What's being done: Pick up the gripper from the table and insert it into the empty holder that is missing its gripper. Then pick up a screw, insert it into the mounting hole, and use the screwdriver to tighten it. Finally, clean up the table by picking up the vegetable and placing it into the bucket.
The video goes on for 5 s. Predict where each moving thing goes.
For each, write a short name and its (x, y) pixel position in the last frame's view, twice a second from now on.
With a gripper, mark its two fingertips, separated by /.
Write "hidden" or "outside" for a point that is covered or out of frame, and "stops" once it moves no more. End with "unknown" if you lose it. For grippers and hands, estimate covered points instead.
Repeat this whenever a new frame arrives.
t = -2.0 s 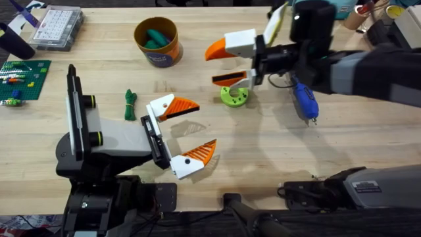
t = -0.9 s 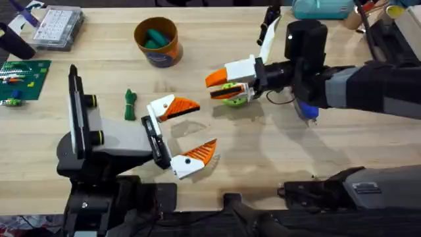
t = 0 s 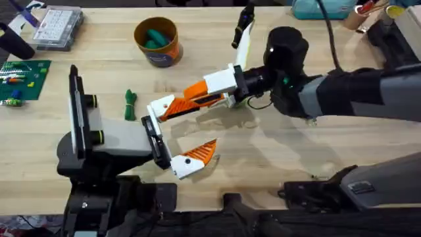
robot's right gripper: (187, 96)/(191, 104) (186, 95)/(191, 106) (189, 101)/(193, 110) (188, 97)/(193, 111) (187, 99)/(192, 111) (188, 105)/(189, 108) (188, 106)/(188, 106) (187, 104)/(187, 104) (185, 103)/(185, 103) stops

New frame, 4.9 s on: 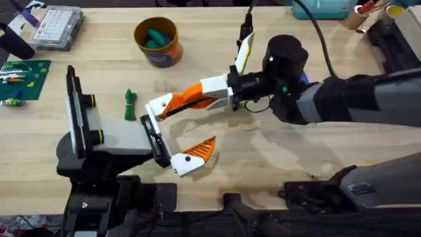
robot's right gripper: (186, 99)/(186, 99) (181, 99)/(181, 99) (181, 98)/(181, 98) (177, 95)/(177, 95) (177, 96)/(177, 96) (180, 98)/(180, 98) (180, 98)/(180, 98) (173, 95)/(182, 108) (180, 85)/(188, 100) (209, 47)/(217, 66) (238, 40)/(251, 54)

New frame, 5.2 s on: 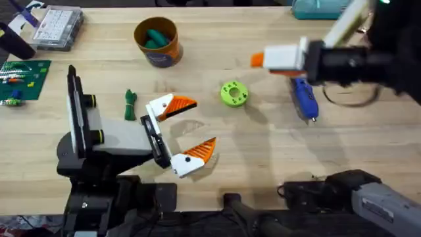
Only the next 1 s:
robot's right gripper: (252, 63)/(269, 70) (269, 102)/(297, 92) (261, 97)/(289, 83)

